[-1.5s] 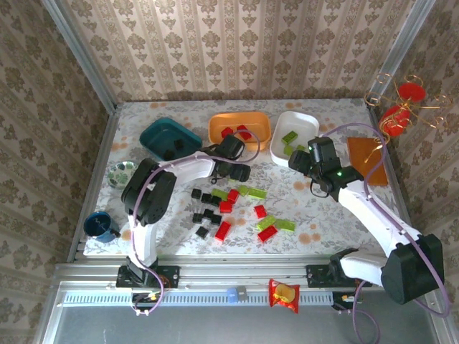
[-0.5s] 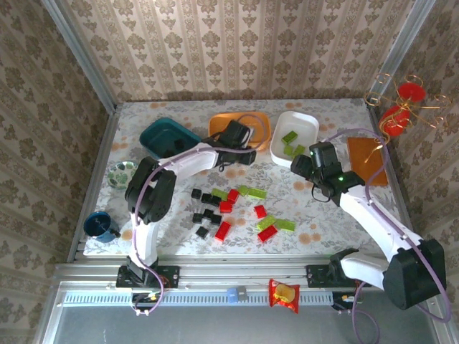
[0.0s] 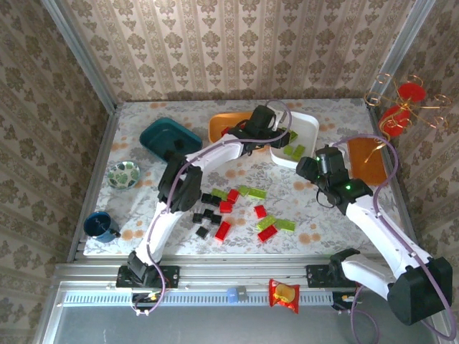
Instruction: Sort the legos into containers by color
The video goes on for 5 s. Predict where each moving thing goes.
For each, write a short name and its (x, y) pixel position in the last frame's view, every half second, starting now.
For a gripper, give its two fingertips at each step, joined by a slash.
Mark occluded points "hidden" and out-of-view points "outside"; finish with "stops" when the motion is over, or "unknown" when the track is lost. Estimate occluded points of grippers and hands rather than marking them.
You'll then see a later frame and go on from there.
small red brick: (260, 211) (260, 211) (260, 211) (260, 211) hidden hidden hidden (239, 140) stops
robot's left gripper: (281, 135)/(288, 137) (278, 134)/(295, 136) (225, 152)/(244, 151) (190, 170)/(214, 171) (182, 170)/(207, 171) (179, 175)/(204, 177) (180, 189)/(205, 191) (185, 200)/(208, 203) (182, 191)/(204, 190) (186, 188)/(204, 187) (184, 195)/(197, 194)
robot's right gripper: (304, 164)/(323, 172) (299, 168)/(317, 175) (253, 197)/(270, 194) (252, 211)/(266, 206) (255, 213)/(263, 210) (239, 167)/(245, 165) (233, 125)/(239, 125) (231, 127)/(247, 128) (236, 144)/(253, 144) (248, 161)/(265, 161) (249, 160)/(266, 160)

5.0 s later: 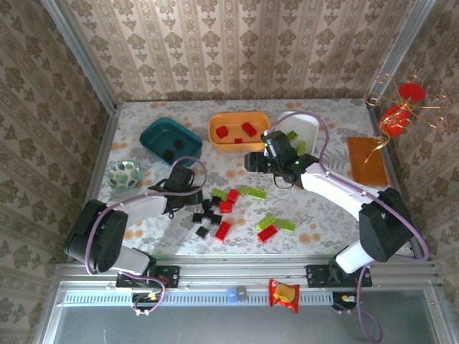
robot's left gripper: (184, 195)/(197, 194) (188, 193)/(194, 193) (178, 144)/(184, 142) (174, 143)/(192, 138) (199, 186)/(218, 188) (198, 201)/(213, 202) (194, 203)/(203, 203) (192, 203)/(203, 203) (187, 182)/(195, 181) (172, 143)/(179, 140) (168, 136)/(188, 129)
robot's right gripper: (249, 160)/(266, 160) (249, 160)/(267, 159) (252, 162)/(270, 162) (258, 166)/(276, 167) (259, 169)/(277, 170) (258, 169)/(276, 170) (258, 169)/(276, 170) (258, 170)/(276, 171) (258, 169)/(276, 170) (258, 170)/(276, 171) (256, 174)/(274, 175)

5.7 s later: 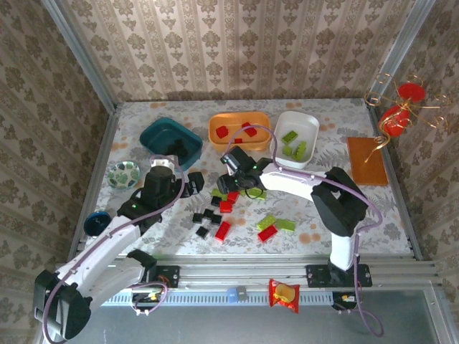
small red brick: (233, 196) (237, 205) (243, 210) hidden hidden (241, 133) stops
robot's left gripper: (175, 178)/(198, 175) (175, 182)/(199, 179) (174, 184)/(198, 181) (173, 185)/(197, 181) (175, 186)/(198, 182) (178, 189)/(202, 186) (185, 195)/(208, 194) (220, 191)/(237, 196) (231, 191)/(243, 197) (233, 189)/(245, 195) (236, 188)/(242, 191)
robot's right gripper: (223, 186)/(234, 183) (235, 196)/(239, 194) (234, 206)/(250, 199) (239, 209)/(248, 205) (234, 157)/(242, 155) (236, 128)/(246, 128) (236, 131)/(253, 131) (260, 165)/(279, 165) (274, 159)/(294, 162) (278, 159)/(297, 163) (280, 160)/(299, 164)

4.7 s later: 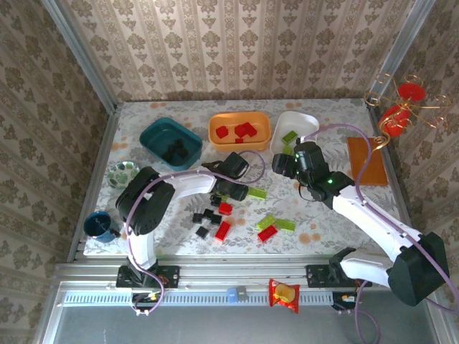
robot's left gripper: (234, 189)/(243, 193) (240, 179)/(246, 182) (279, 138)/(285, 141) (270, 137)/(286, 141) (230, 154)/(251, 157) (208, 180)/(230, 184) (204, 179)/(227, 182) (203, 180)/(226, 183) (199, 180)/(221, 183) (194, 185)/(217, 187) (200, 196)/(222, 201)
robot's right gripper: (278, 159)/(298, 163) (282, 160)/(302, 164) (295, 156)/(315, 162) (294, 160)/(314, 166) (266, 180)/(285, 181) (250, 189)/(267, 188) (245, 200)/(259, 196) (251, 197)/(257, 195) (277, 143)/(283, 143) (278, 133)/(295, 135) (265, 155)/(284, 155)

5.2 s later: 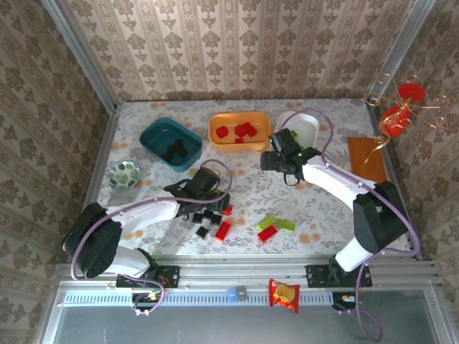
robot's left gripper: (204, 194)/(224, 199) (202, 196)/(215, 199) (198, 200)/(209, 201) (192, 171)/(201, 170) (162, 143)/(171, 140) (162, 133)/(185, 125) (178, 172)/(203, 170) (174, 176)/(200, 174) (175, 177)/(201, 176) (184, 185)/(209, 186) (192, 197)/(216, 201)
robot's right gripper: (267, 161)/(286, 161) (268, 161)/(287, 161) (267, 160)/(287, 160) (267, 158)/(286, 159) (263, 173)/(282, 173) (238, 201)/(256, 196) (218, 211)/(237, 204) (222, 209)/(236, 204) (237, 195)/(246, 193) (238, 130)/(247, 130) (234, 127)/(252, 127)

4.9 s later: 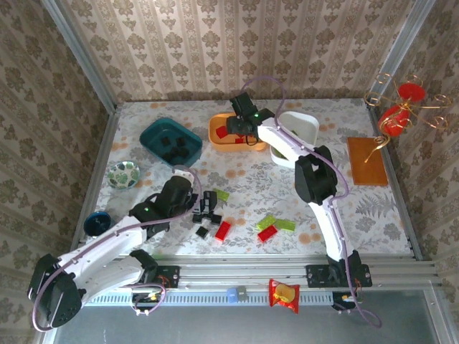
long red brick: (222, 231) (222, 231) (223, 230) (223, 201) (222, 171) hidden hidden hidden (233, 133) stops
robot's left gripper: (188, 192)/(213, 194) (204, 214)/(224, 223) (210, 227)/(225, 238) (215, 231)/(225, 238) (223, 219)/(229, 223) (225, 142)/(232, 143) (230, 124)/(239, 126) (224, 117)/(246, 120) (202, 162)/(227, 167) (176, 187)/(201, 187) (172, 187)/(197, 187)
robot's right gripper: (234, 126)/(248, 125) (244, 140)/(263, 139) (256, 156)/(275, 156) (257, 150)/(277, 151) (260, 155)/(280, 155) (265, 163)/(285, 164) (262, 172)/(282, 173) (258, 183)/(278, 181) (234, 196)/(252, 189) (212, 196)/(227, 186) (217, 198)/(224, 191)

